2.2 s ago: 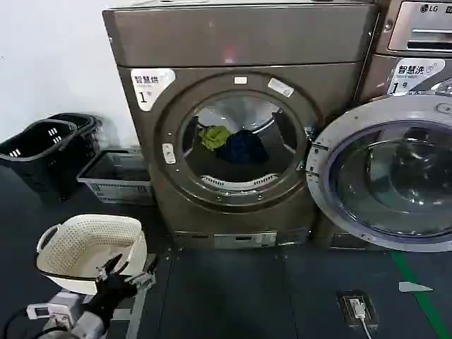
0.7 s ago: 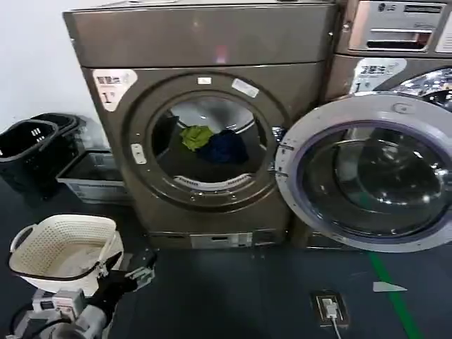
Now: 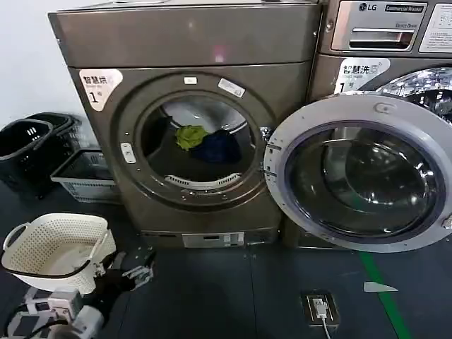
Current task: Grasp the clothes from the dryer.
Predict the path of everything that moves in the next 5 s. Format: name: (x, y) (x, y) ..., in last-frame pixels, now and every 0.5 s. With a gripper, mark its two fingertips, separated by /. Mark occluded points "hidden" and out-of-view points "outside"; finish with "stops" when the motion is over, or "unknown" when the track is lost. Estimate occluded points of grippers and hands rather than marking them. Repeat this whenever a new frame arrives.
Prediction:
robot's left gripper: (118, 249)/(147, 249) (115, 241)/(144, 241) (125, 233)/(154, 235) (129, 234)/(158, 236) (129, 235)/(158, 237) (131, 234)/(159, 237) (132, 234)/(160, 237) (132, 234)/(160, 236) (130, 234)/(159, 236) (129, 234)/(158, 236) (129, 230)/(157, 232)

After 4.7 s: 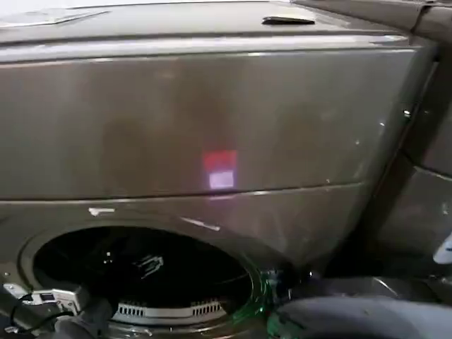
robot's left gripper: (130, 233)/(158, 235) (134, 226)/(161, 227) (161, 198)/(184, 198) (175, 169)/(196, 170) (180, 153)/(200, 153) (180, 153)/(198, 155) (191, 151)/(207, 160) (190, 170)/(198, 186) (172, 179)/(175, 197) (167, 198)/(169, 206) (169, 202)/(169, 202)

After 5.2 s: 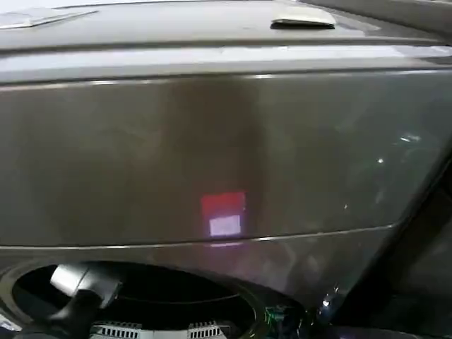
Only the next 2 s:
robot's left gripper: (173, 198)/(173, 198) (193, 182)/(193, 182) (205, 156)/(205, 156) (184, 153)/(184, 153) (175, 155)/(175, 155)

